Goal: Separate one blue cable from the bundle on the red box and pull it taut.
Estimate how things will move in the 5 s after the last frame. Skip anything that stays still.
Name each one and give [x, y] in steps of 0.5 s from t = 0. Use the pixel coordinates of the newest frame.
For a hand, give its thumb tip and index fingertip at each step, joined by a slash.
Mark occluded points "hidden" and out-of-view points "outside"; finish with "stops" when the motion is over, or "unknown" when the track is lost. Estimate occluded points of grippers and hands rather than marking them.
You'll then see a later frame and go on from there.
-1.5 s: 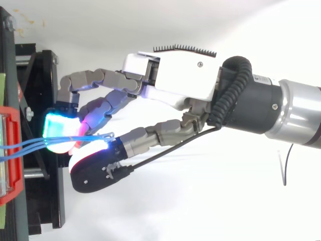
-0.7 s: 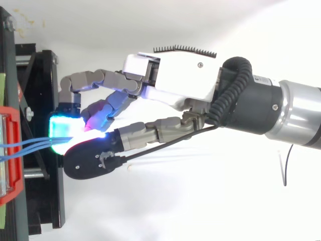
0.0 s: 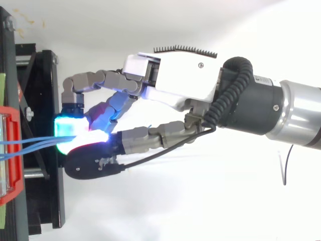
blue cable bundle: [60, 140] [60, 142] [60, 144] [60, 146] stops
five-fingered robot hand: [65, 161]/[70, 154] [65, 161]/[68, 153] [64, 162]/[67, 153] [64, 162]/[65, 153] [68, 173]/[64, 155] [72, 184]/[64, 156] [68, 177]/[65, 157] [67, 171]/[64, 157] [70, 167]/[60, 157] [72, 178]/[59, 158] [65, 171]/[60, 159]

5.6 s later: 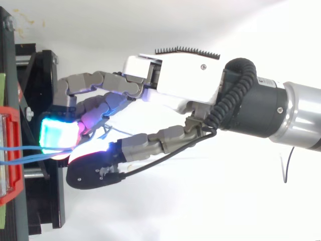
five-fingered robot hand: [67, 171]/[58, 159] [69, 180]/[59, 160] [70, 184]/[60, 161] [68, 179]/[61, 161] [71, 182]/[61, 161] [70, 183]/[62, 162] [68, 181]/[60, 161] [69, 181]/[56, 160] [70, 182]/[53, 159] [70, 180]/[60, 160] [71, 179]/[67, 163]

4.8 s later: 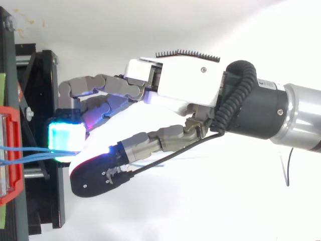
blue cable bundle: [62, 154] [61, 156] [60, 159] [60, 161] [60, 162] [61, 163] [61, 163] [61, 163] [60, 163] [60, 164] [61, 166]
five-fingered robot hand: [70, 179]/[67, 161] [73, 179]/[68, 165] [77, 186]/[69, 167] [80, 190]/[71, 169] [79, 190]/[73, 169] [79, 189]/[75, 170] [85, 194]/[76, 171] [83, 194]/[77, 171] [78, 190]/[77, 172] [79, 191]/[76, 172] [81, 194]/[75, 173]

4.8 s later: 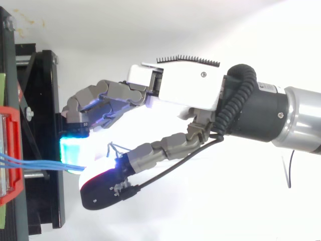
five-fingered robot hand: [80, 193]/[76, 173] [83, 196]/[75, 172] [86, 199]/[73, 172] [85, 198]/[75, 174] [83, 197]/[77, 176] [82, 196]/[78, 176] [81, 195]/[80, 176] [80, 193]/[81, 176] [79, 192]/[78, 174] stops

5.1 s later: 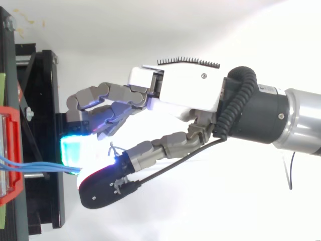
blue cable bundle: [60, 168] [61, 167] [61, 169] [61, 170] [60, 171] [60, 172] [59, 174] [58, 173] [57, 177] [57, 181] [58, 182]
five-fingered robot hand: [78, 191]/[79, 173] [82, 194]/[84, 175] [87, 196]/[84, 176] [92, 198]/[83, 176] [87, 197]/[86, 177] [82, 197]/[89, 178] [84, 200]/[88, 180] [76, 194]/[78, 178] [75, 182]/[72, 184] [74, 170]/[66, 190] [73, 178]/[66, 192]

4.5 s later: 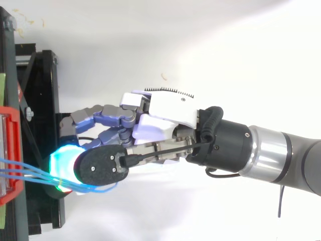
blue cable bundle: [57, 181] [58, 182] [58, 183] [59, 184] [60, 183] [60, 183] [62, 186] [61, 188] [59, 190] [57, 194] [56, 196]
five-fingered robot hand: [74, 170]/[66, 190] [73, 178]/[66, 192] [72, 187]/[67, 193] [71, 191]/[67, 193] [69, 173]/[64, 191] [72, 135]/[67, 191] [86, 173]/[71, 194] [84, 183]/[71, 196] [82, 193]/[72, 197] [83, 198]/[73, 203] [85, 199]/[74, 209]

